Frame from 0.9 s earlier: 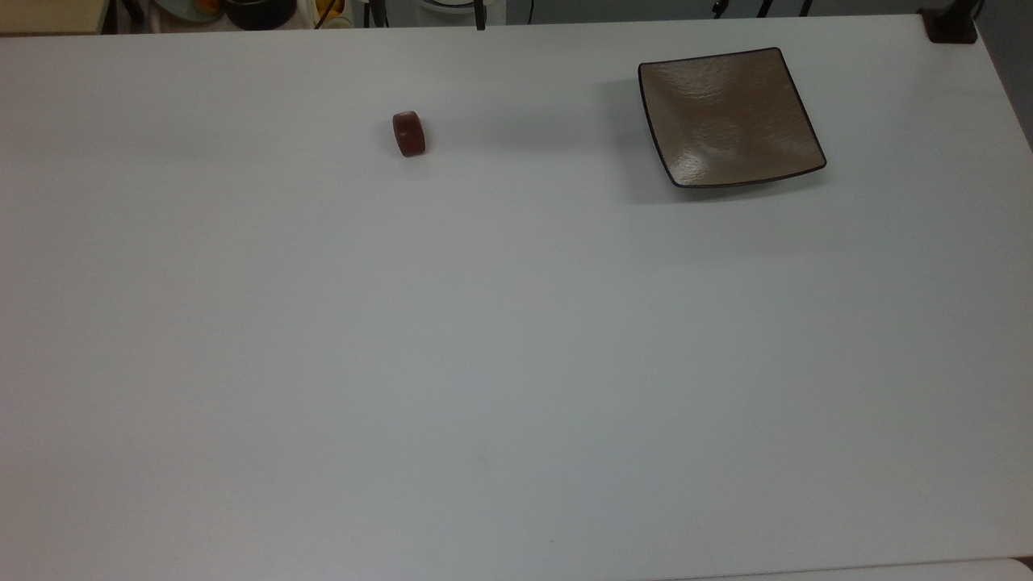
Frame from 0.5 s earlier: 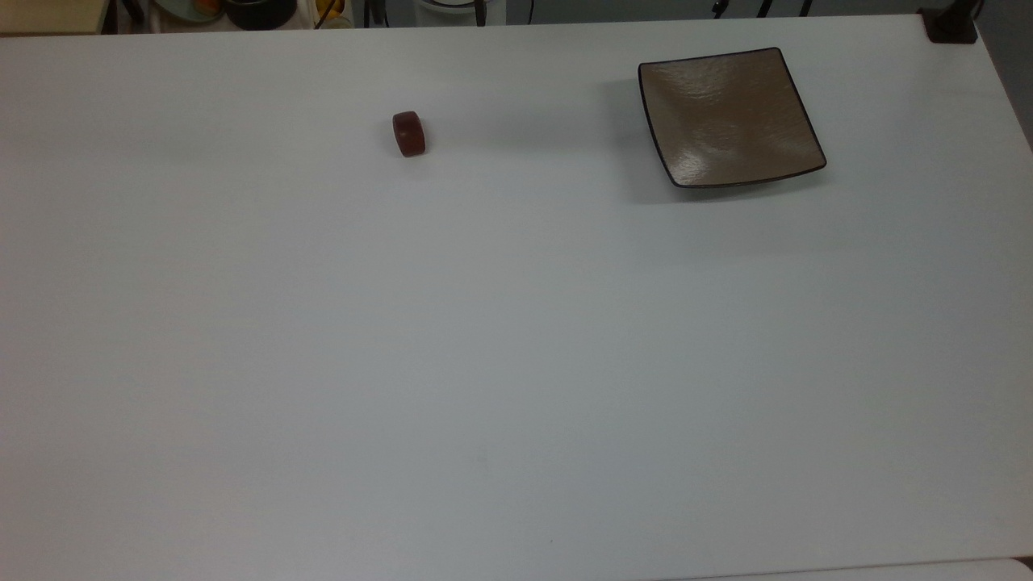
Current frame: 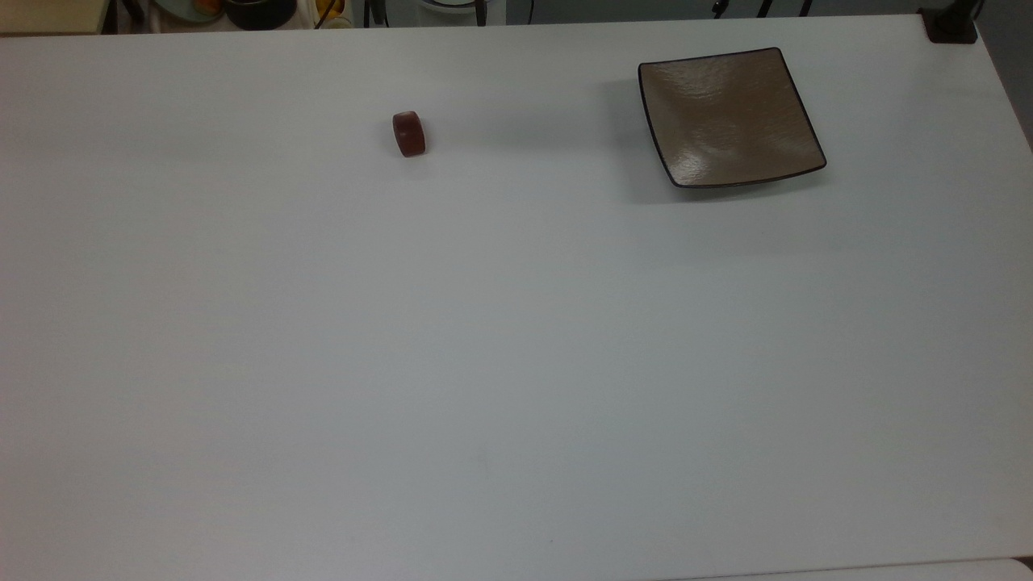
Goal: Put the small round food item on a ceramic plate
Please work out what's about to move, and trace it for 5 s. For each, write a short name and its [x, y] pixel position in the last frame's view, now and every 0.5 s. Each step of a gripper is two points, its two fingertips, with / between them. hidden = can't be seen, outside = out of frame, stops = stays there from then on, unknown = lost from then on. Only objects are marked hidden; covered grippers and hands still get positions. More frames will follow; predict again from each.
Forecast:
gripper: [384, 17]/[476, 19] [389, 16]/[482, 17] [390, 11]/[484, 12] [393, 13]/[486, 11] [394, 18]/[487, 9] [395, 17]/[487, 8] [393, 17]/[485, 8] [394, 21]/[486, 12] [402, 18]/[491, 8] [426, 28]/[507, 16] [393, 60]/[462, 55]

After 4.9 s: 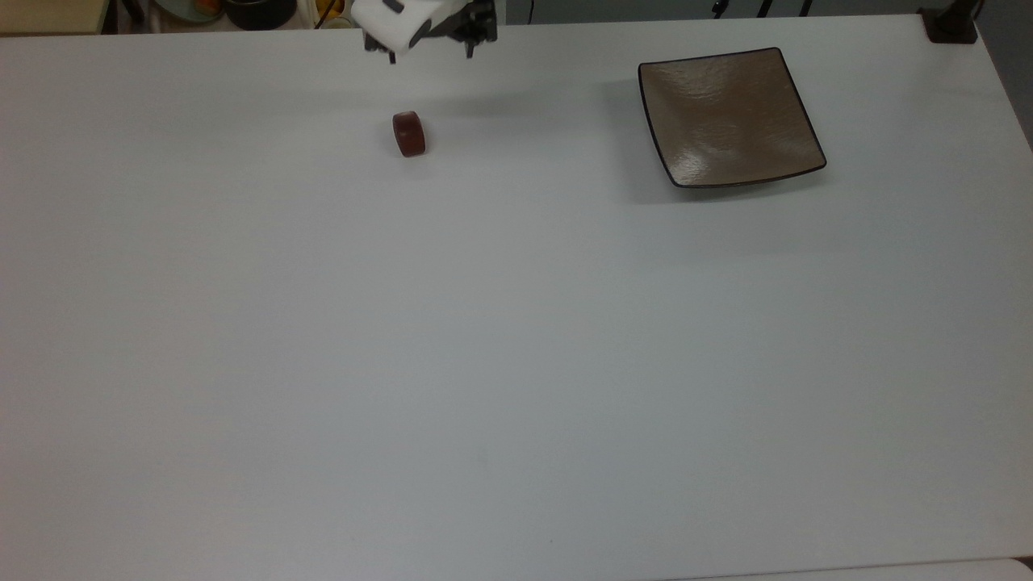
small round reddish-brown food item: [408, 134] [408, 134] [409, 134] [410, 133] [448, 110] [583, 60] [697, 76] [731, 114] [729, 126] stops
gripper: [397, 53]/[467, 48] [376, 104]/[441, 99] [384, 123]/[440, 115] [396, 125]/[420, 121] [422, 104]/[441, 100] [570, 45]/[591, 38] [695, 61]/[716, 55] [717, 108]/[740, 100] [704, 119]/[755, 102] [692, 125]/[758, 107] [538, 44]/[628, 47]

